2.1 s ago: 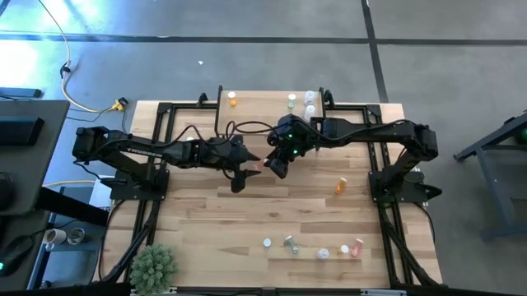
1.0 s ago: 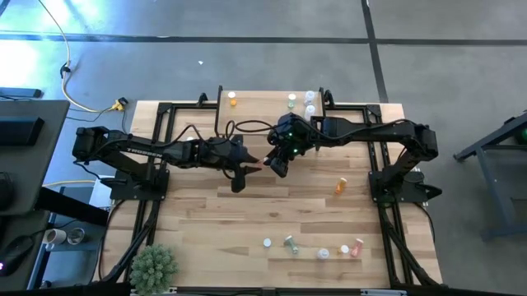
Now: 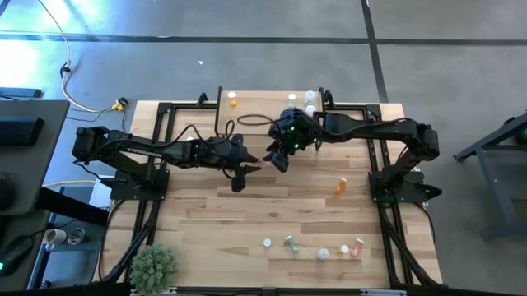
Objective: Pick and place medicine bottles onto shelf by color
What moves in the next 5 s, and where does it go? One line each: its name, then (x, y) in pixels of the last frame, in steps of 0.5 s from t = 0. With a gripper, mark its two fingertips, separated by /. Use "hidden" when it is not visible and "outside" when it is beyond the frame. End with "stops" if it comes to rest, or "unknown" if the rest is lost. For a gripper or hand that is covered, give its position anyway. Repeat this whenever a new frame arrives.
pink bottle with white cap: (262, 163) (263, 154) (260, 132) (257, 114) (256, 114) (254, 111) (254, 110) (254, 110) (254, 110) (258, 104) (263, 95)
robot's left gripper: (261, 163)/(261, 168) (262, 154)/(263, 159) (260, 127)/(263, 132) (258, 112)/(262, 117) (258, 112)/(262, 117) (254, 109)/(258, 113) (254, 109)/(258, 114) (255, 109)/(258, 114) (255, 109)/(258, 114) (254, 110)/(259, 116) (252, 109)/(260, 118)
robot's right gripper: (264, 158)/(267, 150) (265, 140)/(267, 131) (264, 119)/(267, 110) (255, 101)/(258, 90) (253, 107)/(256, 98) (253, 109)/(256, 100) (252, 107)/(256, 98) (252, 105)/(255, 100) (252, 105)/(255, 100) (252, 106)/(255, 101) (257, 98)/(260, 94)

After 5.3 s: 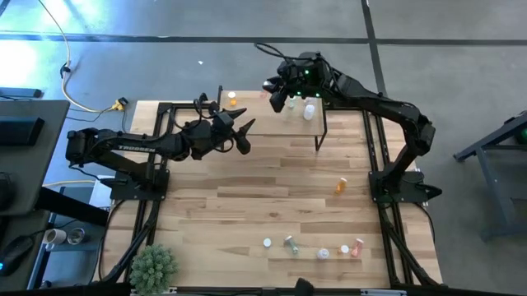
pink bottle with white cap: (266, 90) (264, 91) (262, 97) (261, 99) (260, 100) stops
robot's left gripper: (247, 109)/(255, 119) (237, 116)/(243, 127) (233, 119)/(239, 130) stops
robot's right gripper: (263, 87)/(266, 82) (261, 89)/(265, 85) (259, 96)/(262, 91) (257, 98)/(260, 93) (253, 99)/(256, 94) (256, 101)/(258, 96) (257, 99)/(260, 94) (257, 100)/(260, 95) (253, 101)/(256, 96) stops

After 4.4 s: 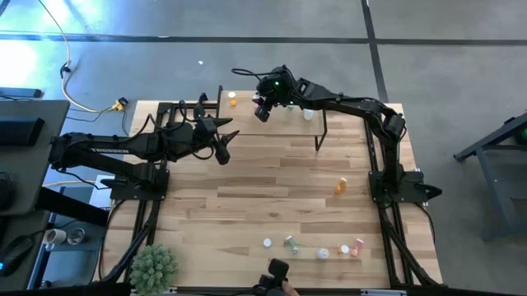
robot's right gripper: (253, 101)/(256, 96) (253, 101)/(256, 96) (253, 102)/(257, 94) (253, 98)/(257, 91) (252, 96)/(256, 89) (259, 89)/(264, 81) (280, 89)/(284, 81) (293, 99)/(295, 91) stops

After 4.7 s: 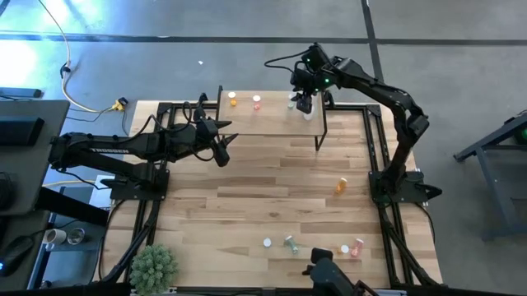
robot's right gripper: (291, 100)/(293, 92) (292, 101)/(294, 93) (290, 100)/(293, 93) (289, 101)/(292, 94) (289, 99)/(291, 94) (282, 102)/(284, 97) (282, 103)/(284, 98) (280, 104)/(282, 99) (280, 105)/(282, 98) (279, 105)/(282, 96) (282, 99)/(285, 91)

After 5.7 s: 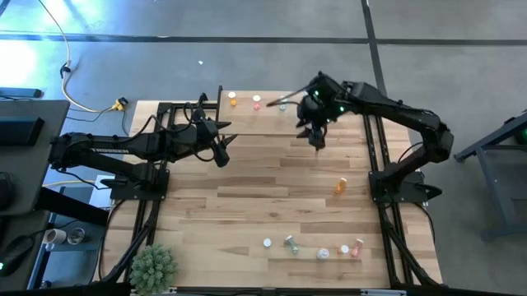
robot's left gripper: (231, 124)/(237, 135) (232, 125)/(238, 136) (233, 130)/(238, 141) (236, 136)/(239, 147) (239, 150)/(241, 161) (239, 161)/(240, 173) stops
robot's right gripper: (297, 137)/(297, 128) (312, 154)/(315, 146) (321, 179)/(325, 172) (325, 198)/(330, 191) (336, 219)/(341, 211) (344, 243)/(349, 235) (350, 260)/(354, 252) (347, 261)/(351, 252) (343, 255)/(346, 246) (338, 251)/(341, 242) (338, 249)/(340, 244)

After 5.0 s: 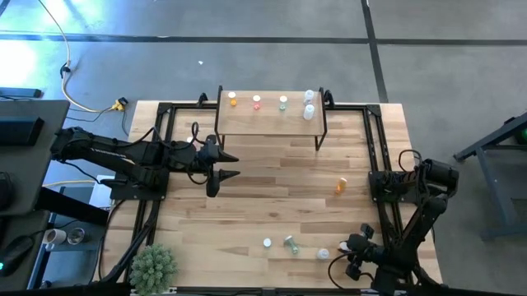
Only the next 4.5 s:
orange bottle with white cap: (343, 247) (339, 237) (320, 206) (298, 178) (293, 146) (288, 122) (280, 110) (266, 110) (252, 111) (238, 111)
robot's left gripper: (239, 161)/(240, 172) (238, 162)/(239, 174) (233, 156)/(235, 171) (229, 149)/(232, 163) (226, 148)/(229, 162) (224, 144)/(228, 157) (222, 136)/(226, 148) (219, 133)/(224, 144) stops
robot's right gripper: (338, 249)/(340, 244) (333, 238)/(335, 234) (314, 205)/(317, 201) (292, 179)/(295, 175) (281, 150)/(283, 145) (287, 120)/(289, 116) (275, 112)/(278, 108) (257, 118)/(259, 113) (242, 115)/(244, 111) (233, 113)/(235, 109)

